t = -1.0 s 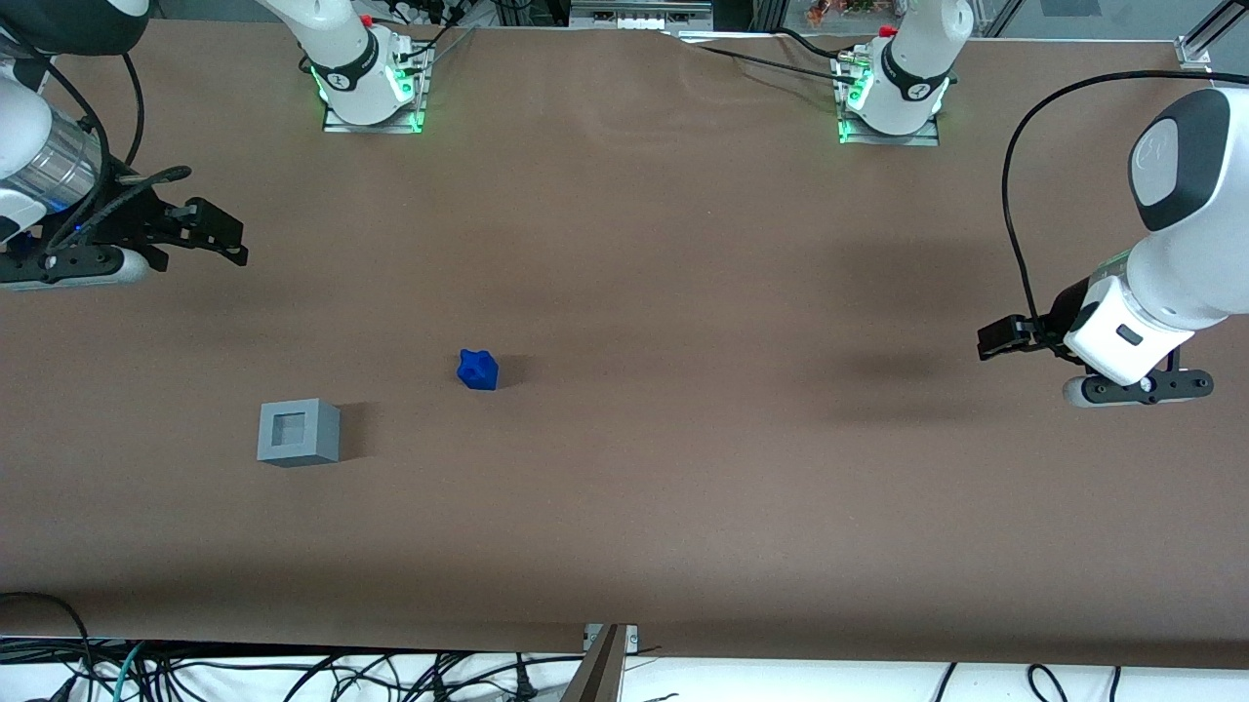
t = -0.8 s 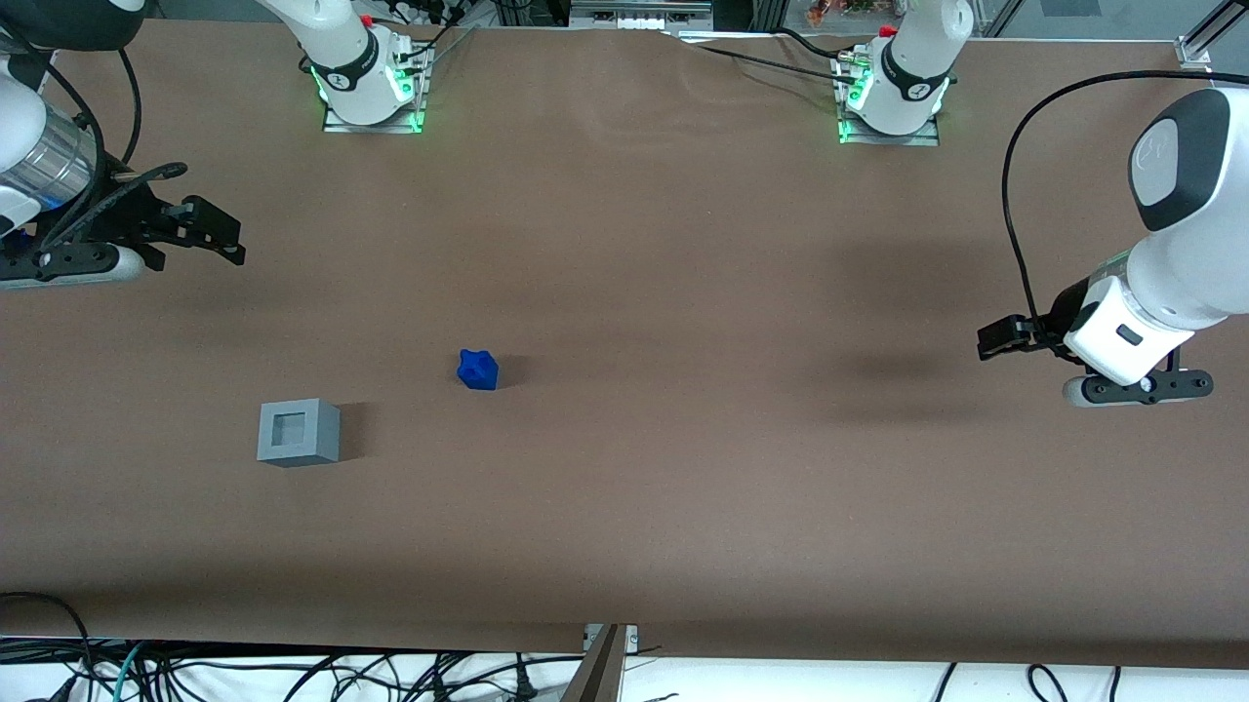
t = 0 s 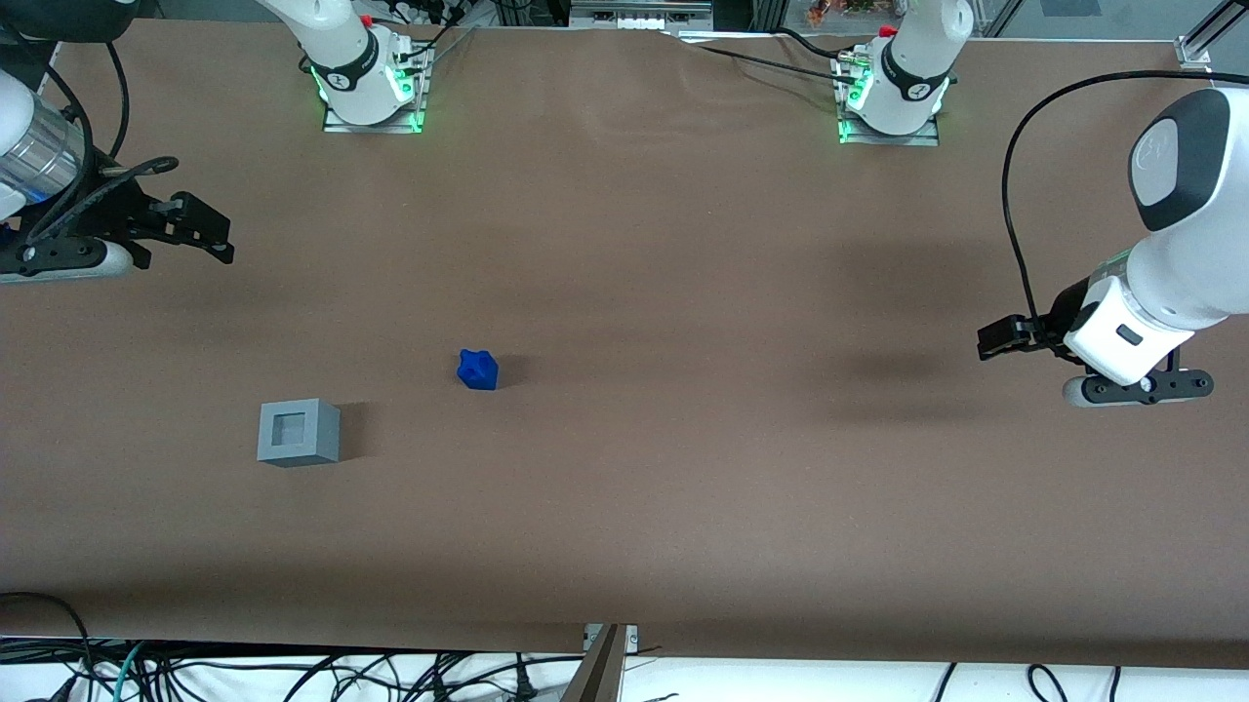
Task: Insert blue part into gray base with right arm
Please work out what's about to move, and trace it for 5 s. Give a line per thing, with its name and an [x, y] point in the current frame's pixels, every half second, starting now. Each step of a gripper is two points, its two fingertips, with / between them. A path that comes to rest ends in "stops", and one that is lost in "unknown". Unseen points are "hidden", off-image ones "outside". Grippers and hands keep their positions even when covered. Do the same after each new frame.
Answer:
blue part: [478, 369] [478, 369] [478, 369] [478, 369] [478, 369] [478, 369] [478, 369] [477, 371] [445, 380] [362, 394] [278, 408]
gripper: [151, 262]/[226, 257] [150, 263]/[225, 257] [151, 263]/[226, 258] [154, 264]/[229, 258] [242, 301]/[310, 300] [427, 352]/[482, 360] [450, 364]/[499, 374] [462, 359]/[497, 365] [449, 370]/[477, 373] [335, 388]/[368, 385] [242, 400]/[273, 396]

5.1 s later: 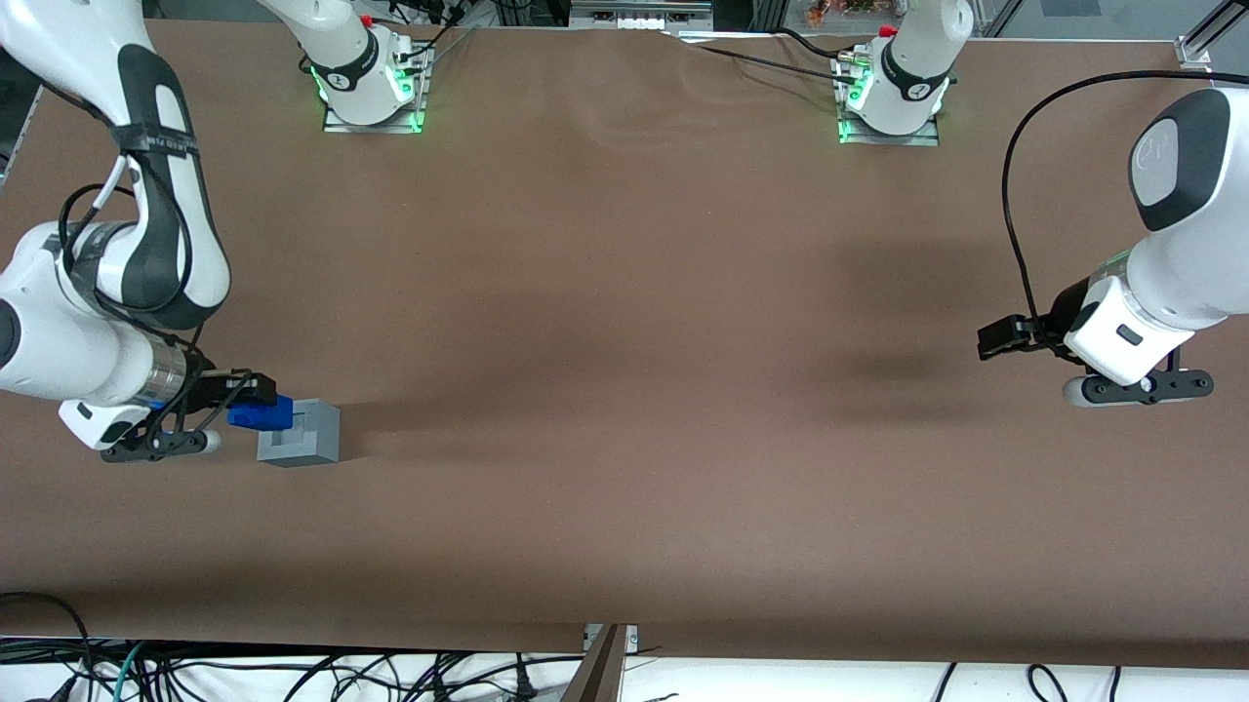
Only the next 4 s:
gripper: [242, 404]/[273, 400] [251, 413]/[280, 410] [256, 418]/[286, 414] [255, 420]/[285, 416] [257, 424]/[287, 420] [245, 428]/[298, 423] [223, 393]/[286, 385] [137, 288]/[212, 278] [138, 284]/[211, 274]

